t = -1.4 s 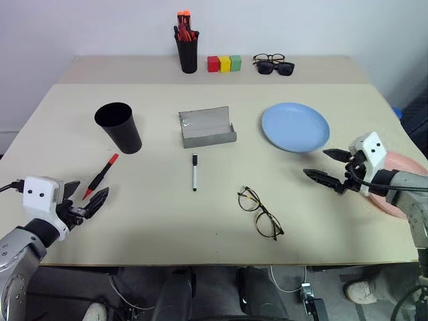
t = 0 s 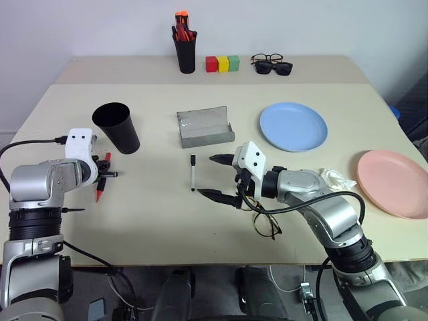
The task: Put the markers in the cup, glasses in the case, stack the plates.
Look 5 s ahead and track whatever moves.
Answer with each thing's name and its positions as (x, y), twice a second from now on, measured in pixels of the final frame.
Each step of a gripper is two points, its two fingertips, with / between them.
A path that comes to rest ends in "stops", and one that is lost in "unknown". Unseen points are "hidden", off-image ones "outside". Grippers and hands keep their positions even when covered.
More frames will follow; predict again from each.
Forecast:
red and black marker: (103, 177) (67, 79) (99, 79) hidden (119, 128) (123, 127) (126, 126) (126, 126) hidden (121, 122) (123, 121)
white marker with black cap: (194, 172) (198, 172) (189, 173) (189, 173) (177, 161) (117, 104) (68, 64) (111, 111) hidden (122, 129) (124, 128)
gray glasses case: (207, 128) (211, 128) (201, 128) (201, 128) (202, 128) (204, 127) (207, 127) (207, 127) (207, 127) (205, 126) (206, 149)
left gripper: (100, 175)/(107, 176) (55, 64)/(64, 62) (95, 62)/(108, 62) (125, 82)/(153, 89) (166, 154)/(186, 159) (108, 98)/(121, 99) (61, 58)/(68, 57) (104, 92)/(109, 90) (144, 80)/(177, 100) (200, 134)/(212, 147) (205, 153)/(211, 170)
right gripper: (197, 190)/(209, 158) (189, 150)/(208, 121) (192, 142)/(211, 115) (195, 140)/(216, 113) (202, 143)/(221, 116) (198, 151)/(216, 121) (193, 158)/(209, 128) (191, 159)/(208, 129) (195, 159)/(211, 128) (227, 159)/(243, 130) (247, 189)/(262, 162)

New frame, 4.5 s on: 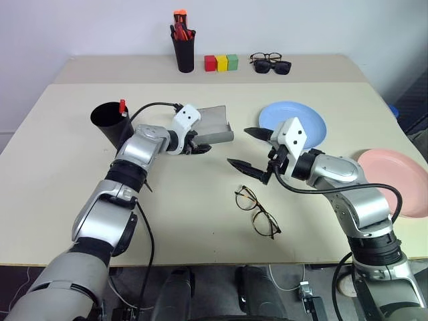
gray glasses case: (205, 126) (206, 149) (206, 167) (206, 167) (201, 167) (205, 167) (206, 168) (201, 174) (197, 188) (199, 191) (199, 191)
round tortoiseshell glasses: (259, 213) (259, 213) (259, 213) (268, 206) (254, 173) (212, 173) (204, 175) (200, 181) hidden hidden hidden
blue plate: (294, 126) (294, 126) (294, 126) (294, 126) (288, 124) (293, 126) (294, 126) (290, 124) (290, 125) (302, 121) (379, 131)
left gripper: (200, 134)/(212, 147) (205, 153)/(211, 170) (209, 160)/(211, 179) (184, 162)/(192, 179) (152, 160)/(166, 173) (141, 164)/(156, 175) (179, 131)/(186, 135) (199, 141)/(203, 144) (195, 175)/(198, 180) (198, 160)/(201, 164) (248, 165)/(249, 170)
right gripper: (227, 159)/(243, 130) (247, 189)/(262, 162) (262, 213)/(278, 191) (269, 204)/(276, 194) (254, 170)/(257, 167) (212, 174)/(215, 170) (210, 172)/(217, 150) (237, 179)/(248, 155) (270, 159)/(276, 146) (289, 149)/(292, 139) (361, 157)/(364, 148)

